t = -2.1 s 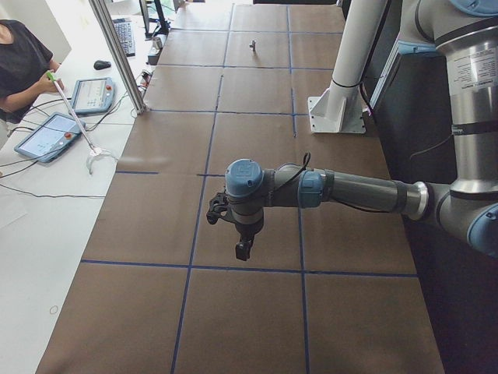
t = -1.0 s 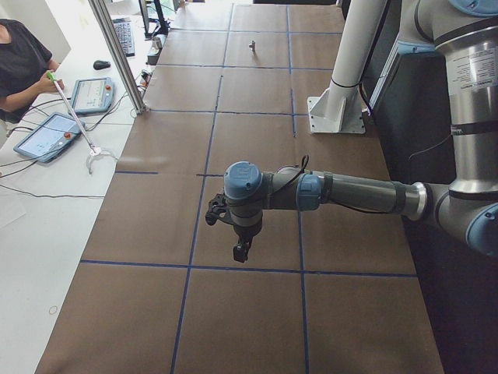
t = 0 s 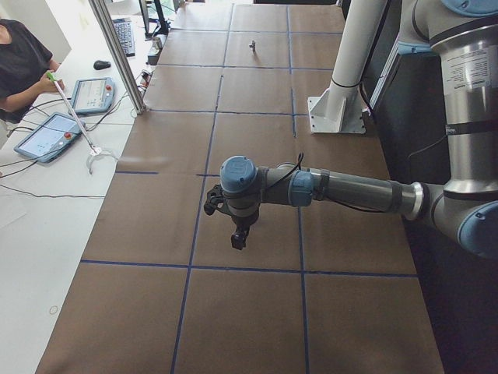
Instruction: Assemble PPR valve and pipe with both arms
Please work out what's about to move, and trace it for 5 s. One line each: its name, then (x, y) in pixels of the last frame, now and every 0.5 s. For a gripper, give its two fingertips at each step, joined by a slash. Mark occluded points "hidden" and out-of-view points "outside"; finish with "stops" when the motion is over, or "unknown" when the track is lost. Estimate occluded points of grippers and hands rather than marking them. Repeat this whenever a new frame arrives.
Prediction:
white and brass PPR valve: hidden hidden (240, 203) (240, 203) (240, 203) (240, 203) (240, 203) (239, 197) (237, 186) (242, 154) (246, 121)
robot's left gripper: (243, 244)/(253, 219) (241, 214)/(246, 192) (241, 204)/(244, 185) (240, 207)/(244, 188) (239, 204)/(243, 186) (239, 204)/(243, 187) (240, 203)/(243, 190) (240, 197)/(241, 189) (236, 185)/(237, 178) (234, 149)/(235, 142) (247, 115)/(248, 109)

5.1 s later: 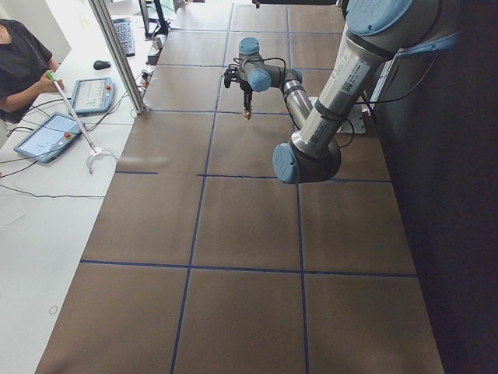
robot's left gripper: (248, 109)/(249, 104) (248, 103)/(249, 98) (250, 103)/(251, 98) (251, 103)/(252, 98) (251, 103)/(252, 98) (251, 103)/(253, 92) (253, 97)/(254, 84) stops
robot's right gripper: (258, 9)/(254, 4) (258, 9)/(254, 4) (258, 9)/(254, 4) (258, 9)/(254, 4) (258, 9)/(254, 4) (257, 15)/(253, 10) (254, 35)/(252, 29) (256, 44)/(254, 36) (257, 48)/(255, 40) (255, 50)/(253, 43) (254, 50)/(253, 46)

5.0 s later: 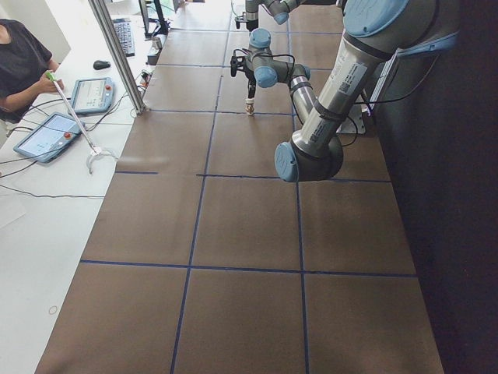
robot's left gripper: (250, 98)/(251, 84) (249, 94)/(250, 79) (253, 100)/(254, 84) (255, 108)/(256, 92) stops
robot's right gripper: (254, 50)/(253, 46) (252, 50)/(252, 47) (249, 66)/(250, 64) (250, 78)/(252, 77) (251, 89)/(254, 87) (250, 93)/(252, 91) (249, 94)/(252, 92) stops

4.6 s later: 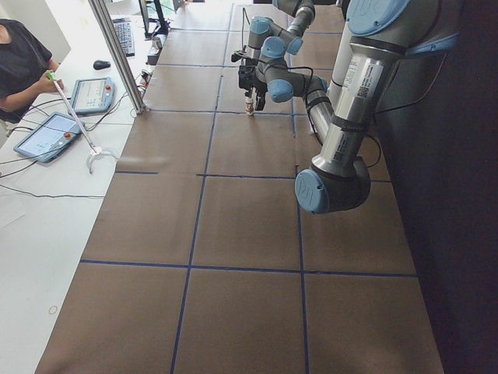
robot's left gripper: (257, 110)/(258, 93) (257, 110)/(258, 94) (259, 120)/(259, 103) (255, 146)/(259, 131) (232, 186)/(242, 169) (215, 238)/(227, 215) (227, 260)/(237, 233) (235, 266)/(243, 239) stops
robot's right gripper: (247, 96)/(250, 94) (246, 96)/(252, 91) (247, 80)/(254, 75) (244, 50)/(248, 45) (243, 24)/(243, 18) (249, 8)/(247, 3) outside outside outside (268, 1)/outside (268, 2)/outside

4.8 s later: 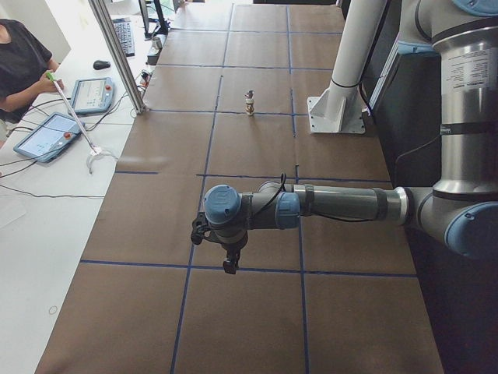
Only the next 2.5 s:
robot's left gripper: (236, 267)/(243, 240) (239, 275)/(245, 247) (240, 280)/(246, 252) (235, 276)/(242, 248) stops

